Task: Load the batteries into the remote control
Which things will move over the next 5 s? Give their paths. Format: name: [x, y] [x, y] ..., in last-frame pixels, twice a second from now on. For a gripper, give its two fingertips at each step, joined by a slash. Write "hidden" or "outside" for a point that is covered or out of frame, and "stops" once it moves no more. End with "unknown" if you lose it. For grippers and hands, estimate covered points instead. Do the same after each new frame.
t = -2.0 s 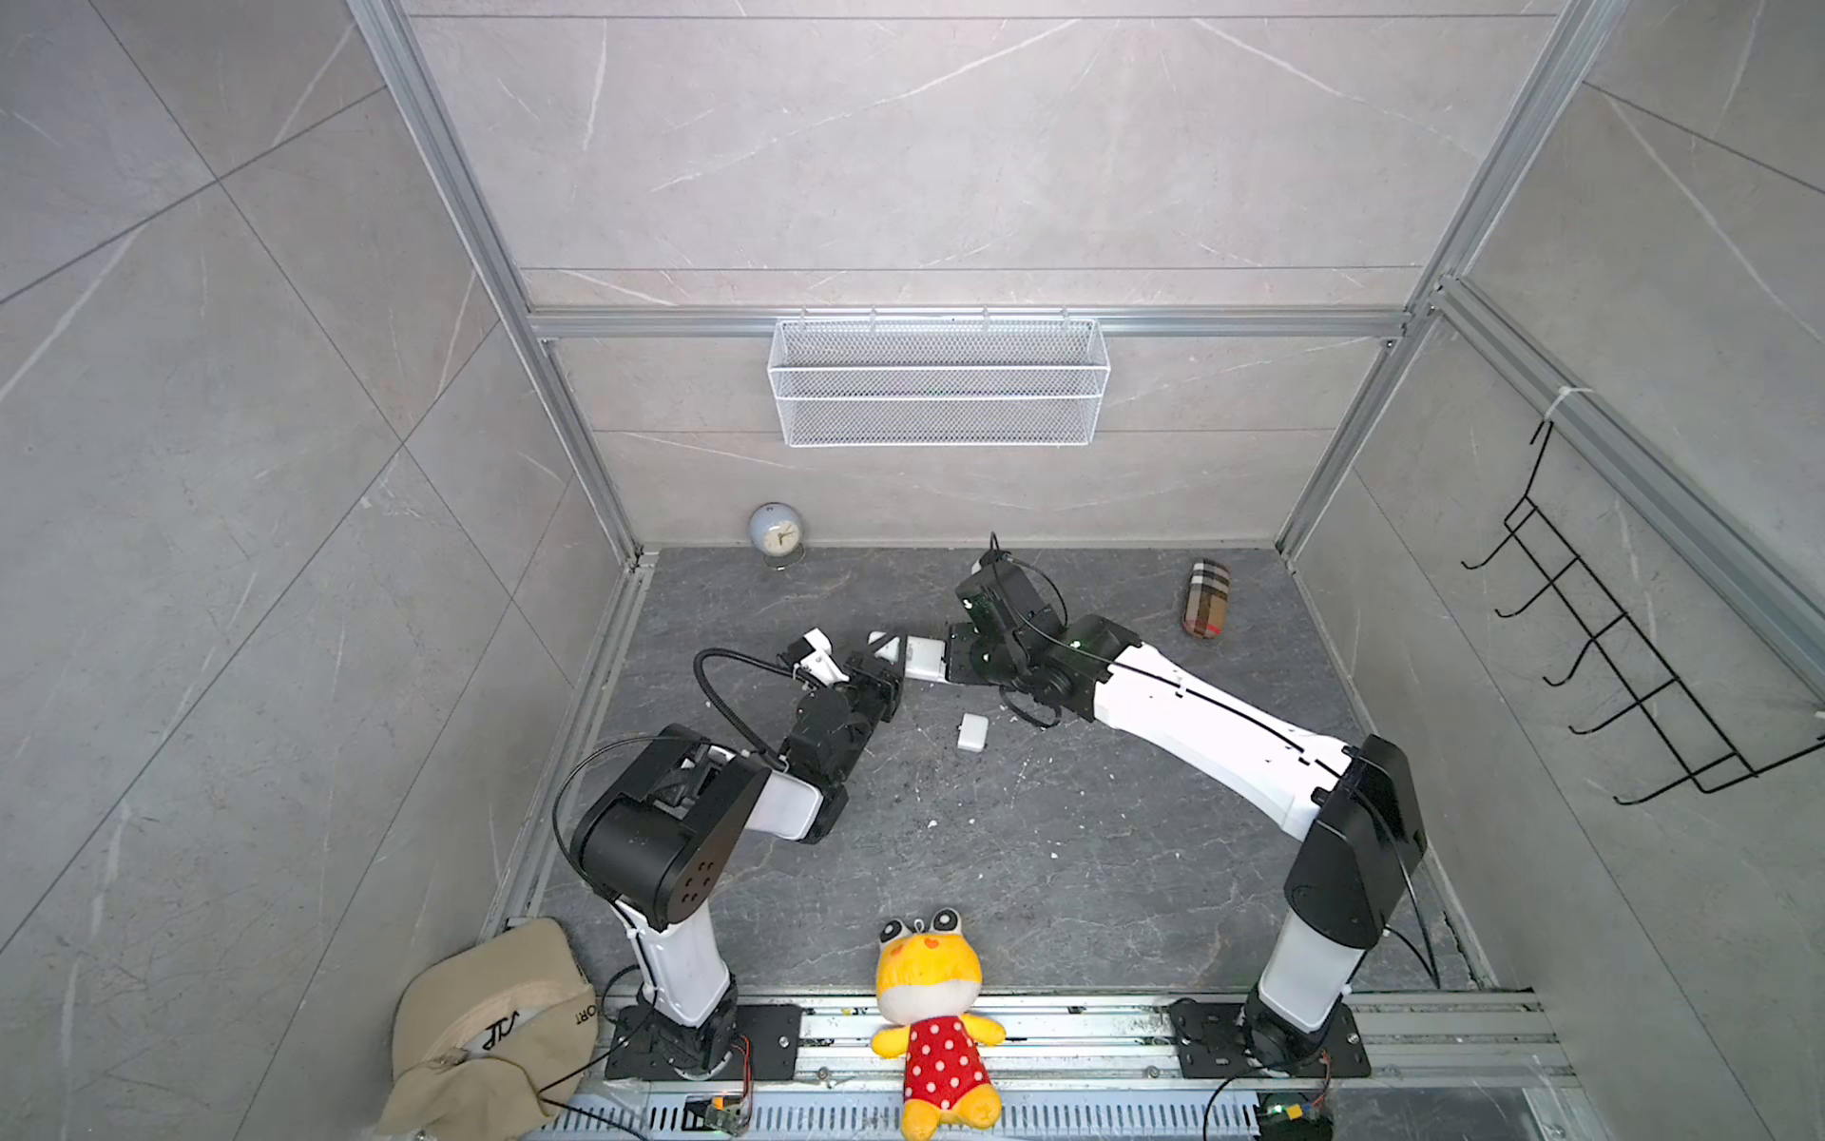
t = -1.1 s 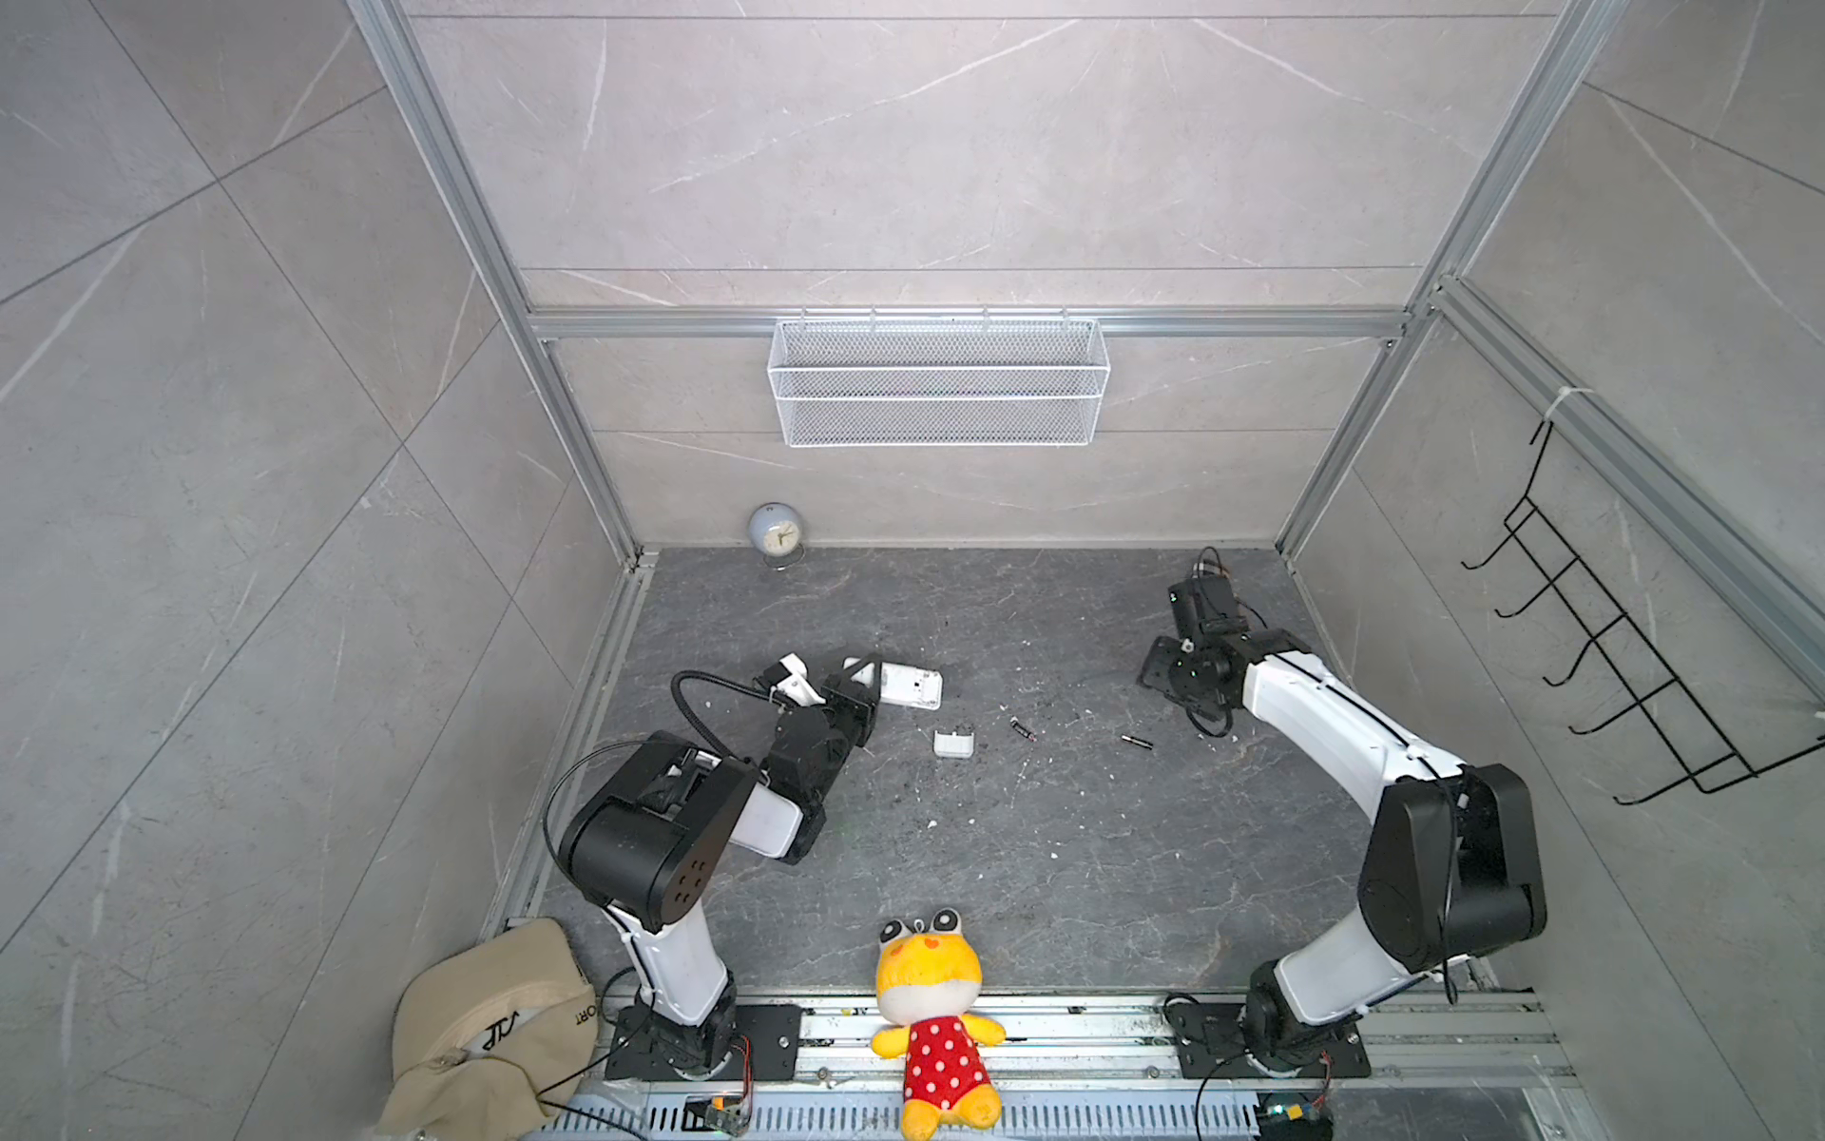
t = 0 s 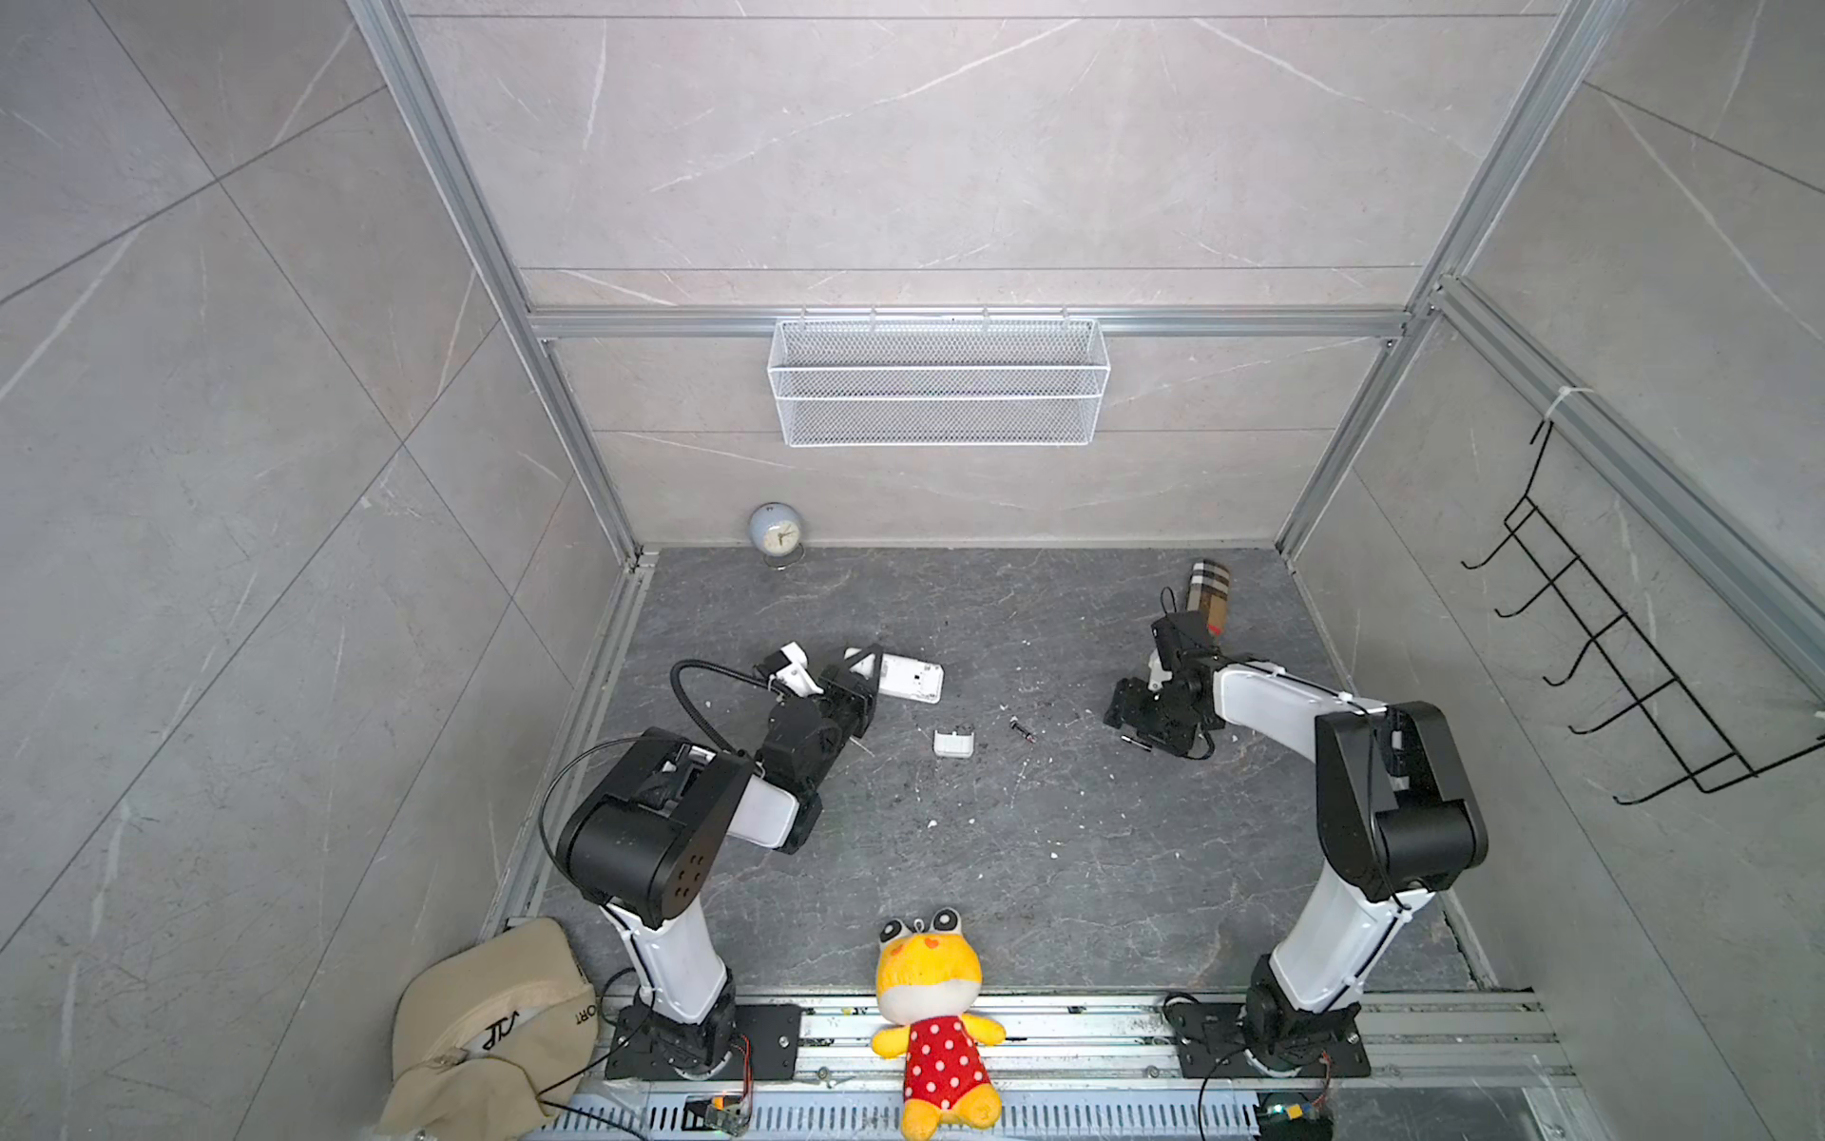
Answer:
white remote control: [898, 676] [900, 678] [901, 679] [901, 679] [898, 676] [898, 676] [904, 676] [918, 648] [941, 650] stops
small black battery: [1135, 742] [1123, 764] [1112, 787] hidden hidden hidden hidden hidden hidden hidden hidden
robot's left gripper: [878, 655]/[879, 648] [879, 657]/[880, 650] [881, 657]/[881, 650] [881, 656]/[881, 650] [879, 654]/[880, 648] [879, 654]/[880, 648] [883, 656]/[883, 649] [904, 631]/[905, 624] [926, 630]/[927, 623] stops
robot's right gripper: [1105, 720]/[1148, 740] [1091, 742]/[1127, 755] [1087, 777]/[1126, 782] [1088, 799]/[1106, 798] [1087, 802]/[1102, 802] [1090, 806]/[1100, 806] [1080, 778]/[1087, 778] [1015, 674]/[1021, 676] [988, 642]/[994, 643] stops

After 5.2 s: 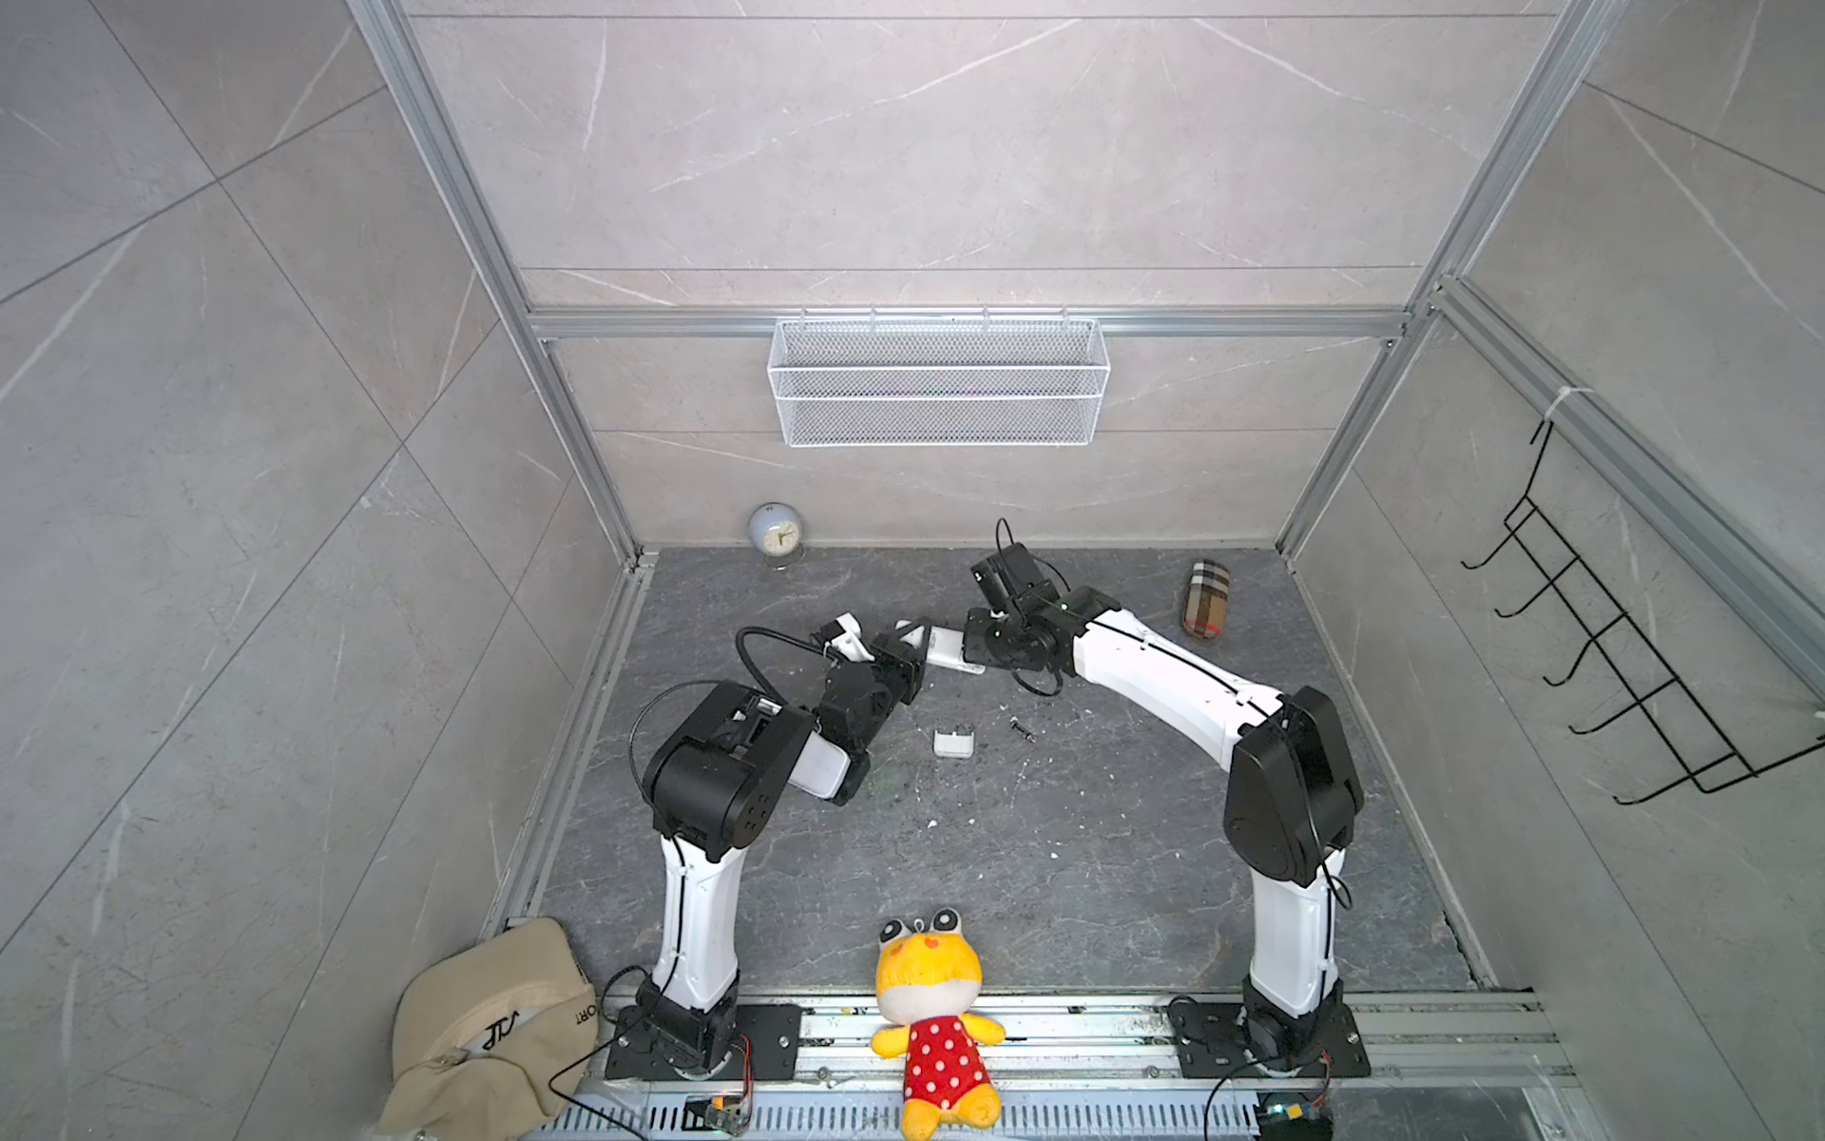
robot's right gripper: [979, 644]/[985, 645] [978, 651]/[984, 652] [972, 654]/[987, 657] [963, 644]/[992, 650] [969, 574]/[1023, 599] [994, 585]/[1014, 639] [983, 595]/[984, 655] [972, 593]/[965, 648] stops

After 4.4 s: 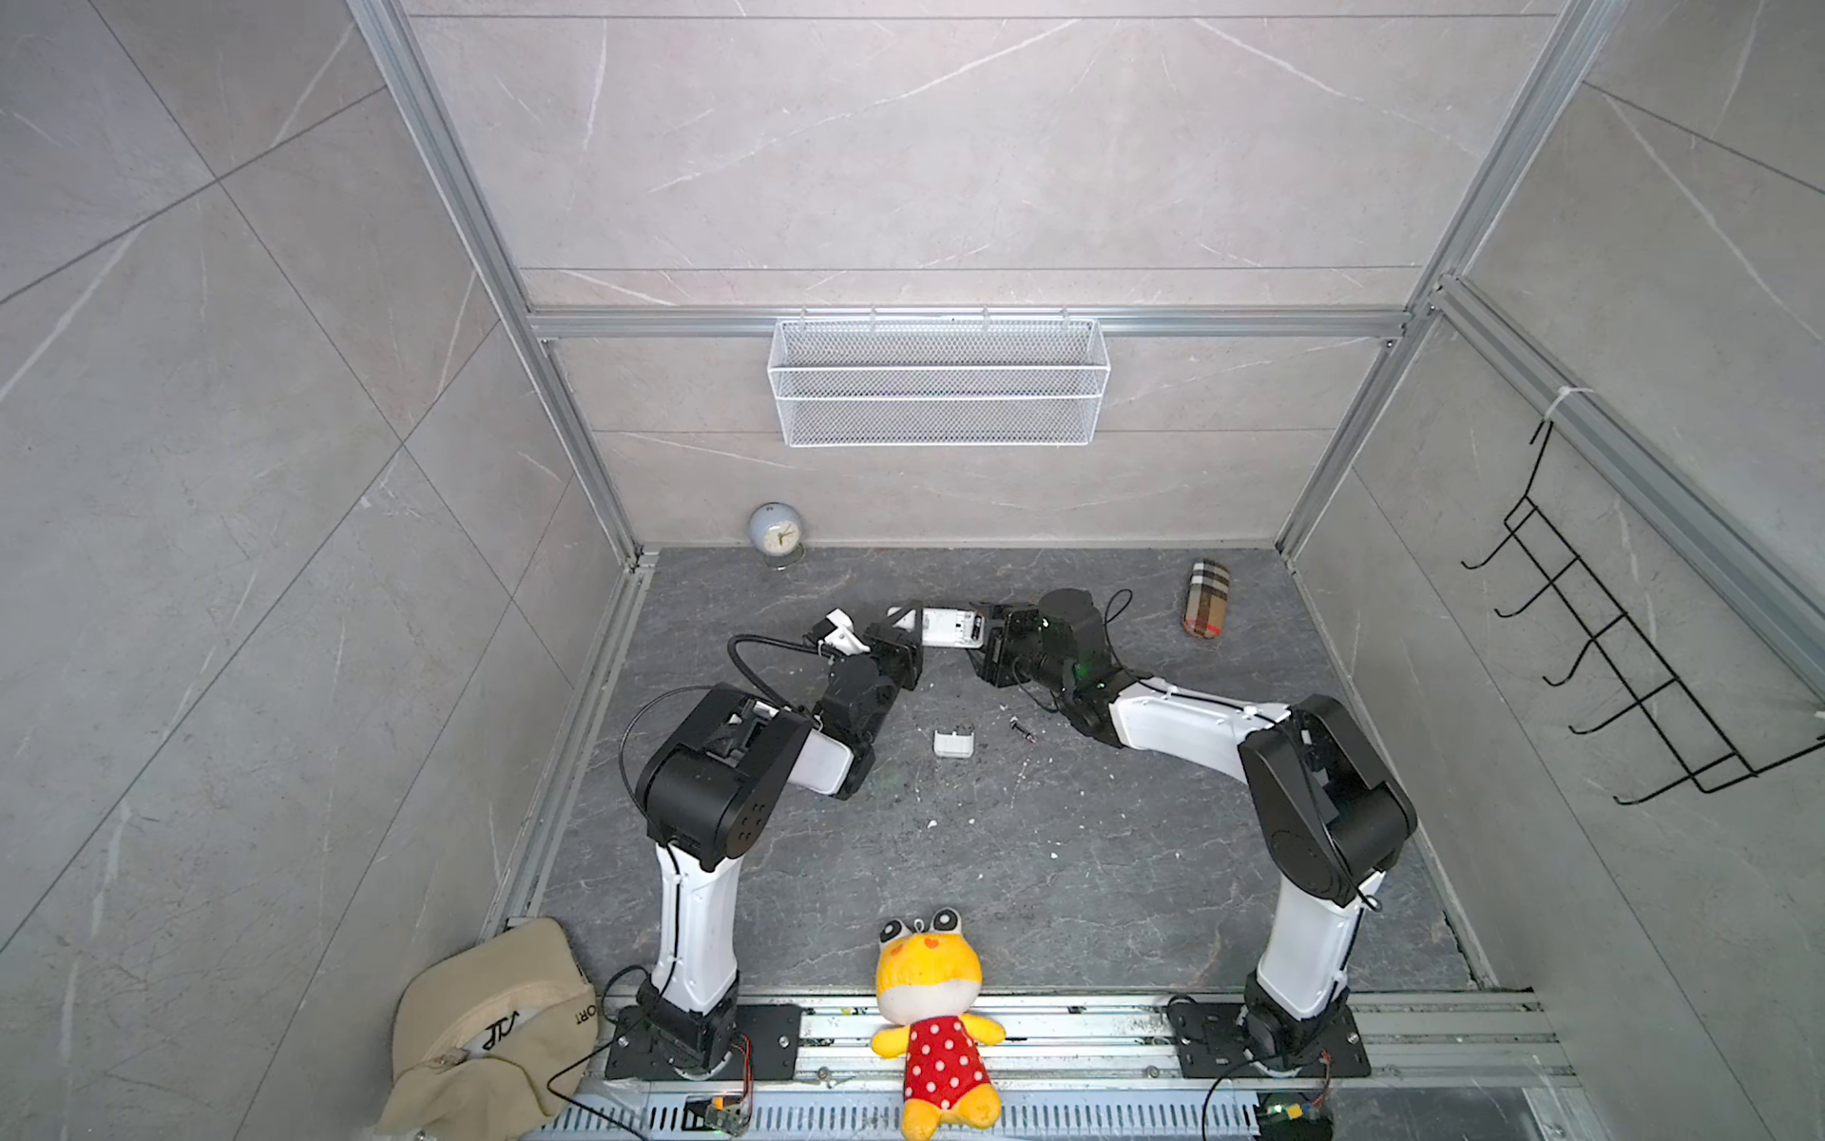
robot's right gripper: [972, 602]/[965, 641] [970, 605]/[964, 640] [969, 608]/[963, 638] [968, 607]/[963, 640] [980, 599]/[981, 647] [968, 597]/[993, 633] [948, 626]/[970, 651] stops

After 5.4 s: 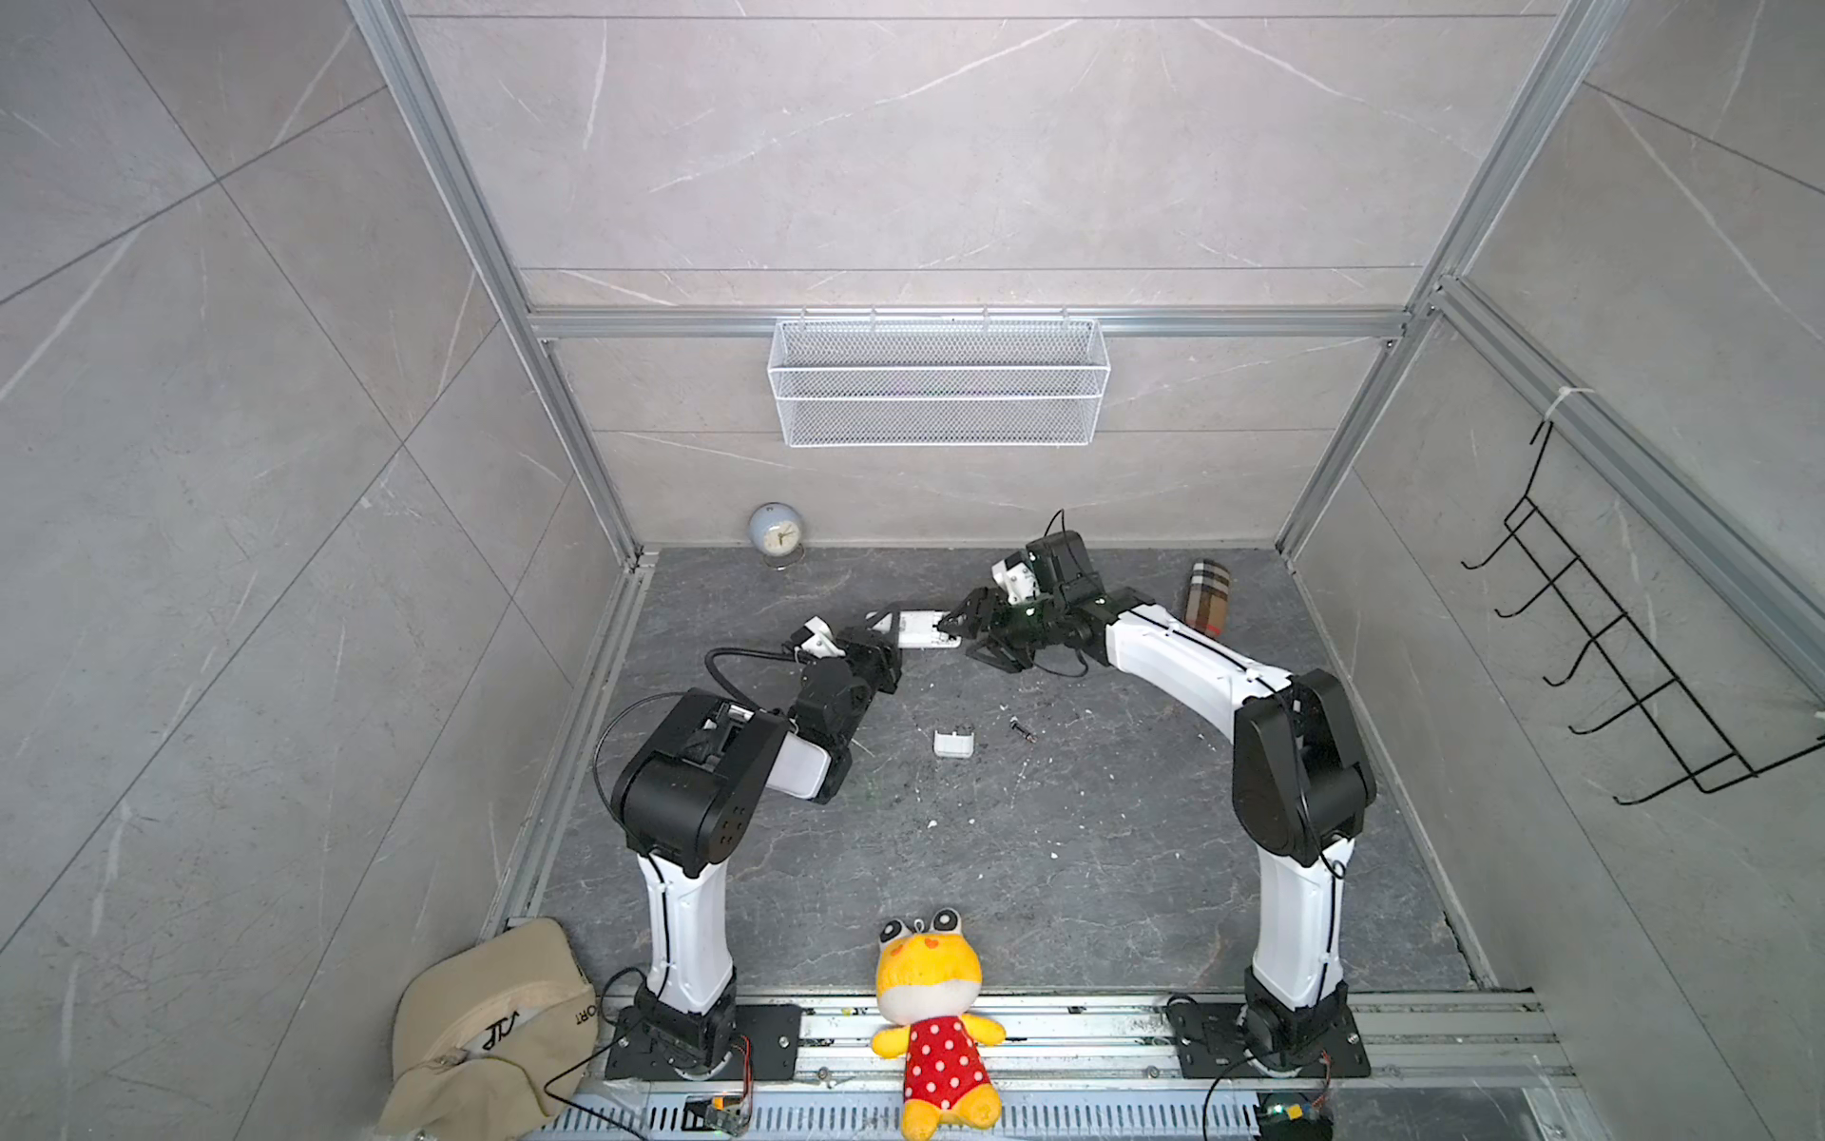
white remote control: [915, 630] [915, 651] [912, 665] [915, 665] [918, 656] [910, 657] [902, 661] [905, 658] [911, 656] [934, 659] [942, 662]
small black battery: [950, 625] [950, 649] [947, 665] [950, 667] [952, 659] [945, 657] [936, 661] [939, 658] [945, 658] [968, 666] [975, 667]
robot's left gripper: [901, 615]/[899, 608] [900, 640]/[899, 633] [897, 647]/[897, 640] [899, 648]/[899, 640] [902, 640]/[901, 632] [894, 635]/[893, 627] [886, 645]/[885, 637] [886, 643]/[884, 635] [893, 636]/[893, 629] [918, 639]/[919, 633] [928, 640]/[929, 634]
robot's right gripper: [939, 626]/[967, 650] [1007, 642]/[1039, 655] [1032, 724]/[1060, 725] [1017, 730]/[1043, 726] [1015, 739]/[1035, 734] [1026, 734]/[1033, 732] [1029, 738]/[1042, 736] [1032, 738]/[1039, 737] [1032, 731]/[1039, 731] [1011, 695]/[1019, 696] [973, 679]/[980, 682]

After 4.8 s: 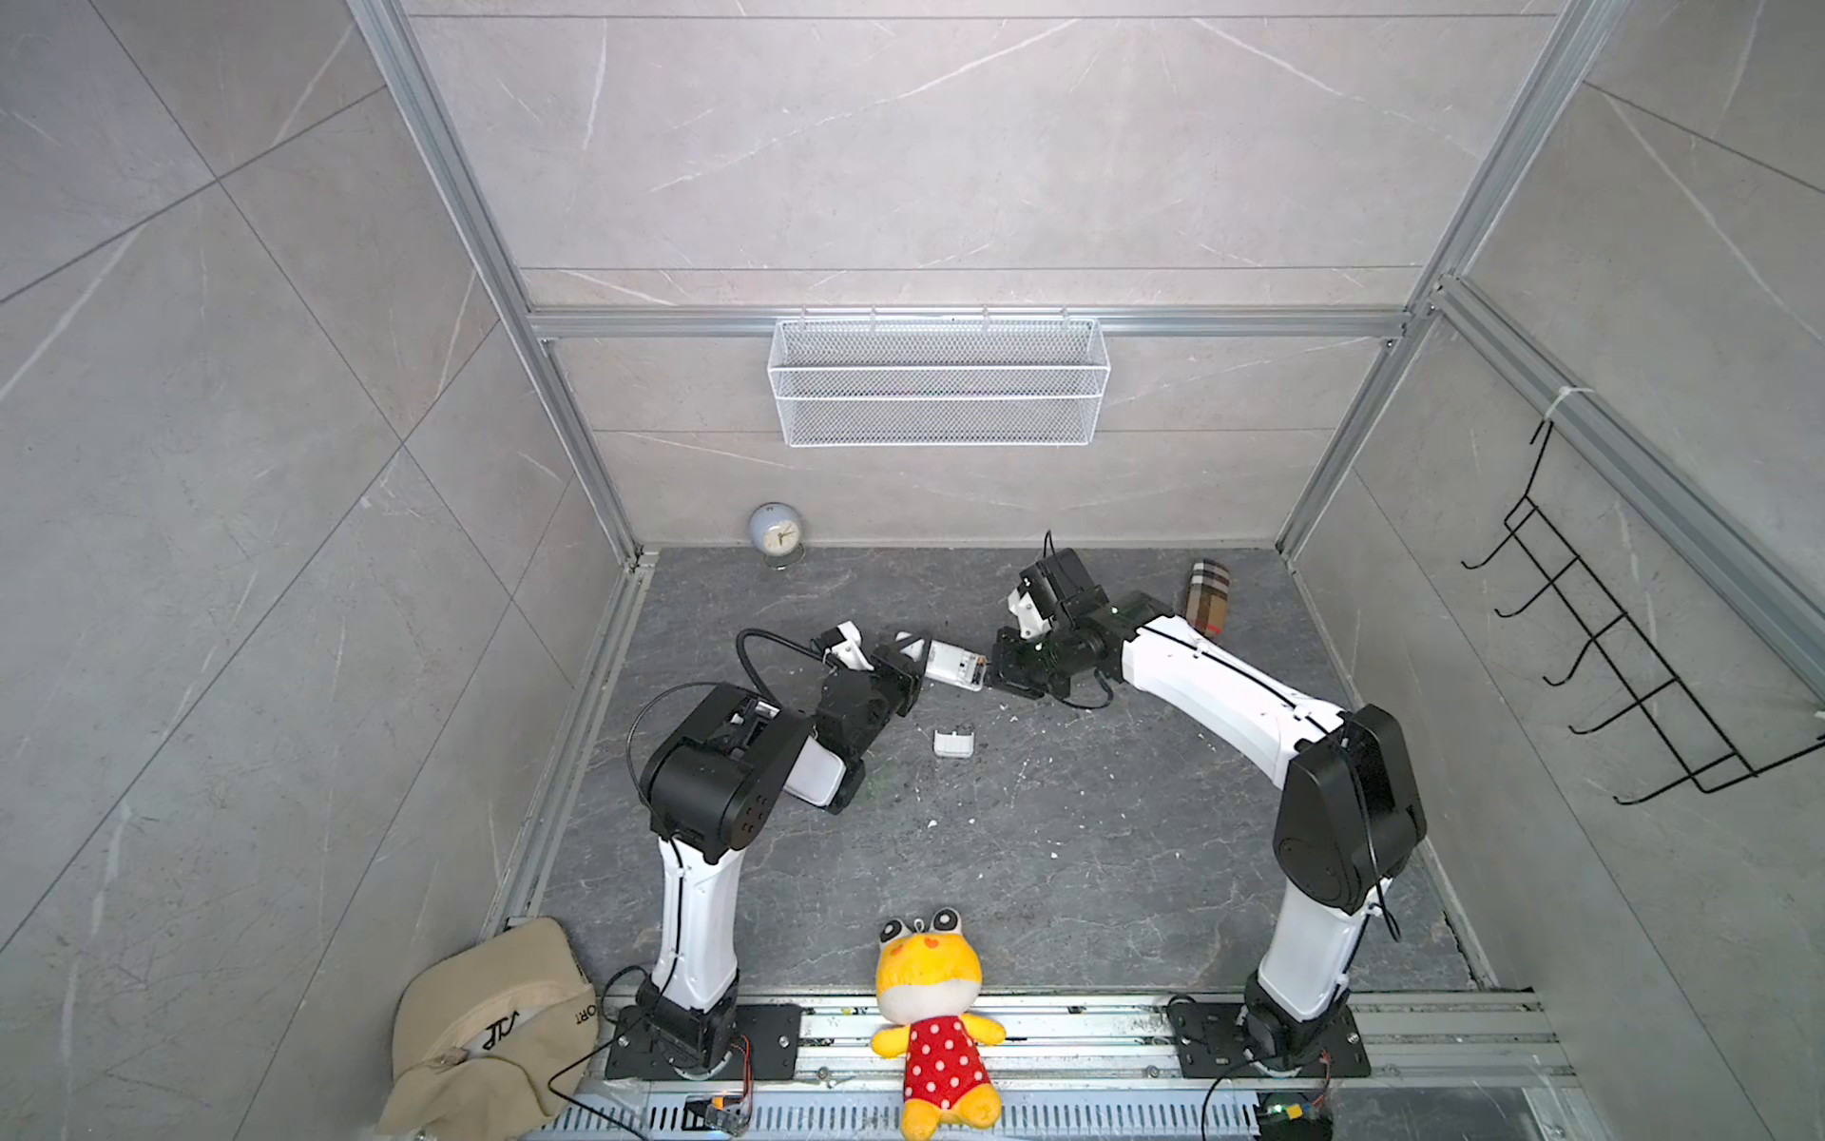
robot's right gripper: [986, 681]/[993, 683] [963, 678]/[969, 682] [966, 672]/[971, 676] [963, 670]/[969, 675] [964, 676]/[969, 681] [968, 671]/[973, 676] [960, 661]/[965, 667] stops

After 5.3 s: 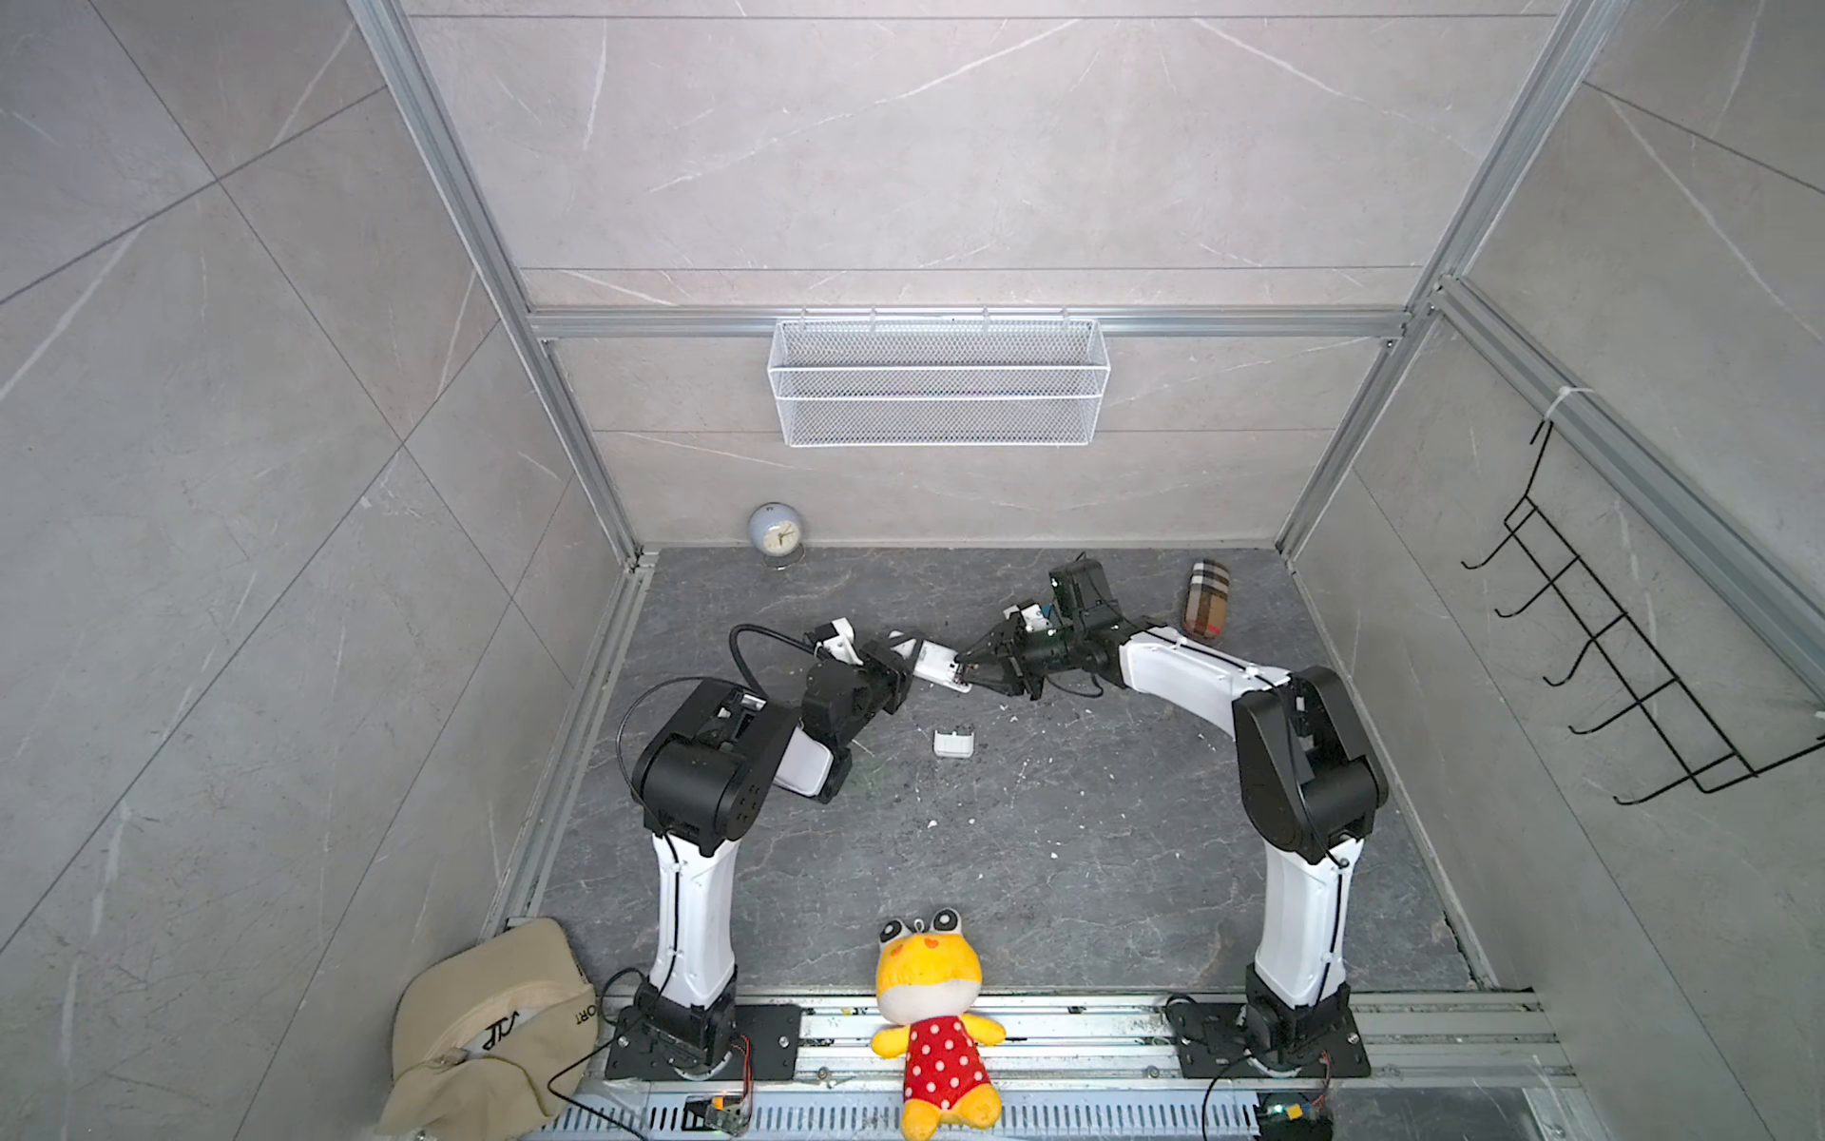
robot's right gripper: [955, 660]/[965, 679] [965, 665]/[980, 685] [962, 632]/[1006, 644] [932, 665]/[979, 661] [933, 665]/[972, 661] [934, 663]/[970, 659] stops

